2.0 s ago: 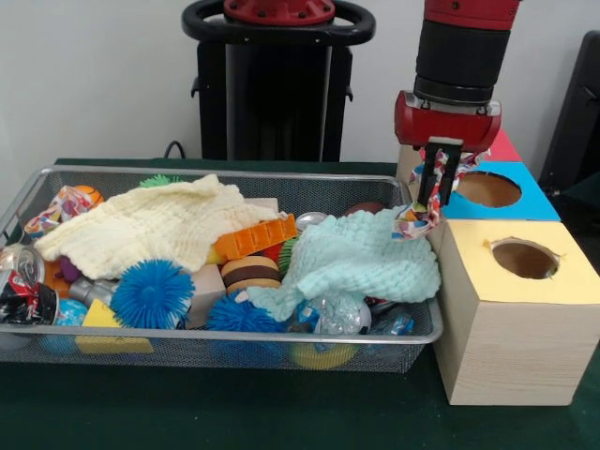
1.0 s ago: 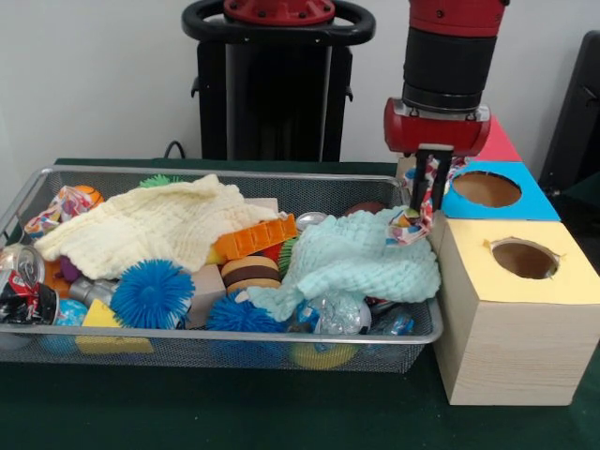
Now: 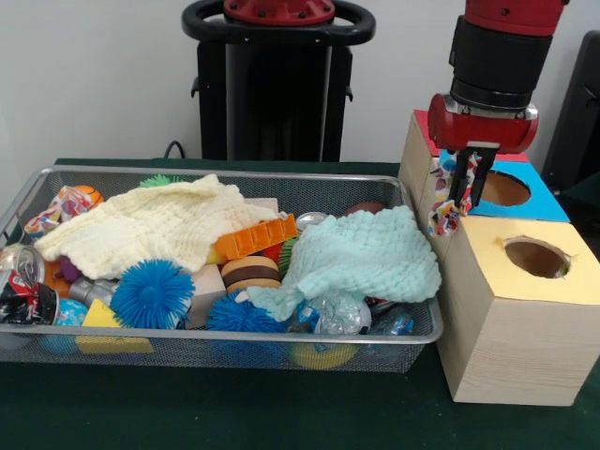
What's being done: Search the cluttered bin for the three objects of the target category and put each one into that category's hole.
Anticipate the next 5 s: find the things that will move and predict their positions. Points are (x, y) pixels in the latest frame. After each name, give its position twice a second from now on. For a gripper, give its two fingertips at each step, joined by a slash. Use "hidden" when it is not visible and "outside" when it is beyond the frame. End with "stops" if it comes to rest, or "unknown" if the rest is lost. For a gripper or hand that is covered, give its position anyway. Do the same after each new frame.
colorful polka-dot candy wrapper: (455, 195) (462, 190) (493, 172) (524, 155) (525, 177) (528, 193) (539, 198) (560, 210) (566, 225) (559, 235) (554, 235)
gripper: (458, 204)/(458, 204) (466, 199)/(466, 199) (492, 182)/(492, 182) (528, 163)/(528, 163) (529, 183)/(529, 183) (533, 203)/(533, 203) (542, 209)/(542, 209) (570, 218)/(570, 218) (583, 230)/(583, 230) (571, 242)/(571, 242) (569, 243)/(569, 243)

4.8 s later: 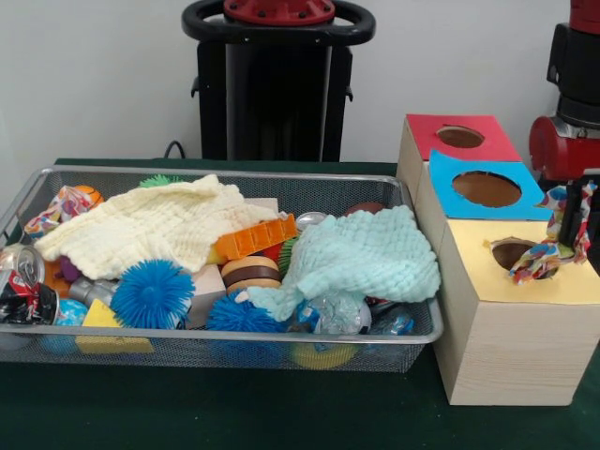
colorful polka-dot candy wrapper: (557, 235) (549, 233) (542, 233) (537, 233) (535, 232) (533, 232) (533, 236) (533, 242) stops
gripper: (570, 243)/(570, 243) (564, 241)/(564, 241) (552, 238)/(552, 238) (544, 238)/(544, 238) (544, 238)/(544, 238) (539, 237)/(539, 237) (537, 241)/(537, 241) (540, 257)/(540, 257) stops

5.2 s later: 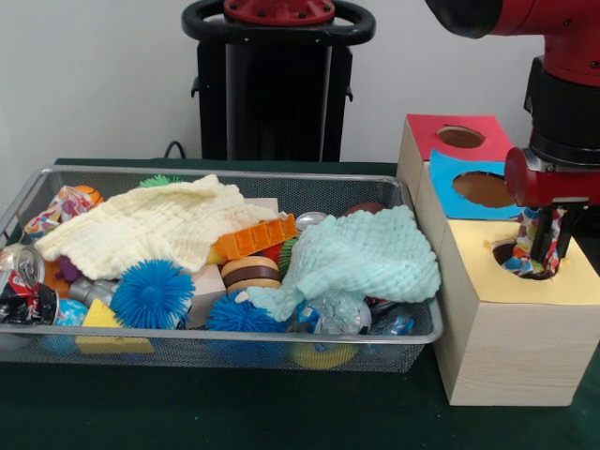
colorful polka-dot candy wrapper: (534, 245) (534, 245) (534, 245) (535, 244) (539, 242) (539, 238) (539, 230) stops
gripper: (541, 259)/(541, 259) (540, 258)/(540, 258) (540, 258)/(540, 258) (545, 258)/(532, 259) (549, 258)/(512, 259) (549, 257)/(512, 258) (555, 232)/(517, 233) (559, 212)/(521, 213) (548, 223)/(511, 224) stops

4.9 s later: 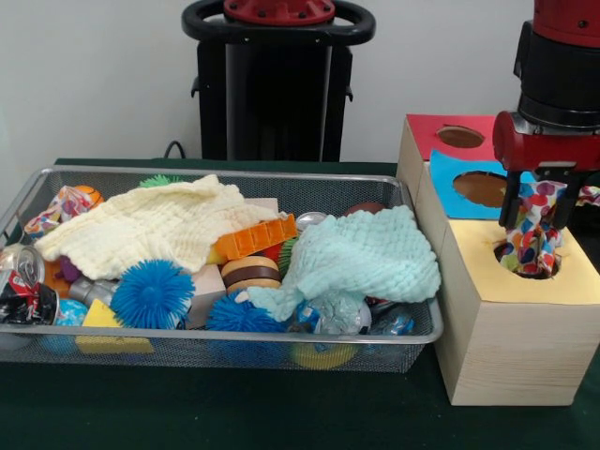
colorful polka-dot candy wrapper: (538, 227) (545, 229) (546, 230) (541, 236) (533, 248) (531, 260) (535, 271) hidden hidden hidden (533, 278)
gripper: (546, 225)/(509, 226) (535, 225)/(519, 226) (527, 225)/(527, 225) (521, 230)/(521, 230) (506, 259)/(506, 259) (503, 276)/(503, 276) (508, 290)/(508, 290) (519, 309)/(519, 309) (518, 309)/(518, 309) (517, 310)/(517, 310) (521, 304)/(519, 304)

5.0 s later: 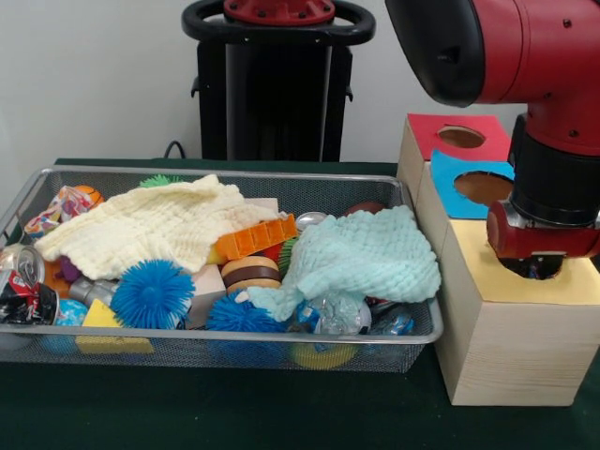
colorful polka-dot candy wrapper: (533, 278) (529, 269) (528, 261) (528, 256) (529, 250) (529, 247) (528, 251) stops
gripper: (521, 304)/(519, 304) (524, 296)/(497, 297) (528, 284)/(500, 285) (528, 280)/(500, 281) (531, 267)/(499, 268) (531, 265)/(499, 266) (516, 263)/(509, 263) (510, 252)/(510, 252) (531, 249)/(494, 250) (547, 239)/(508, 240) (542, 221)/(525, 221)

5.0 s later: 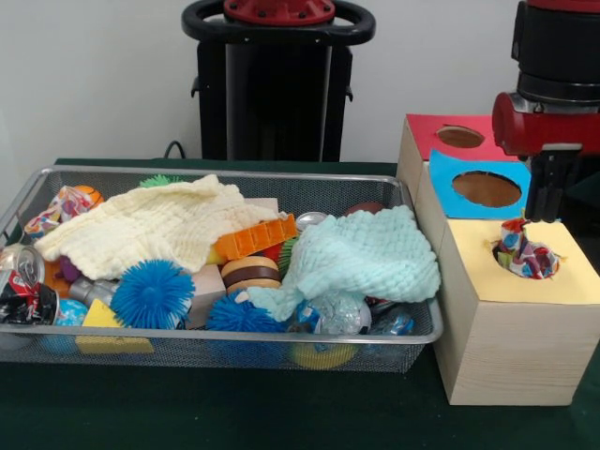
colorful polka-dot candy wrapper: (524, 253) (524, 253) (524, 253) (524, 257) (523, 265) (523, 276) (522, 288) hidden (515, 272) stops
gripper: (538, 220)/(531, 220) (535, 219)/(535, 219) (531, 224)/(531, 224) (520, 237)/(520, 237) (512, 250)/(512, 250) (512, 271)/(512, 271) (507, 294)/(507, 294) (507, 299)/(507, 299) (520, 276)/(520, 276) (537, 236)/(537, 236) (550, 202)/(550, 202)

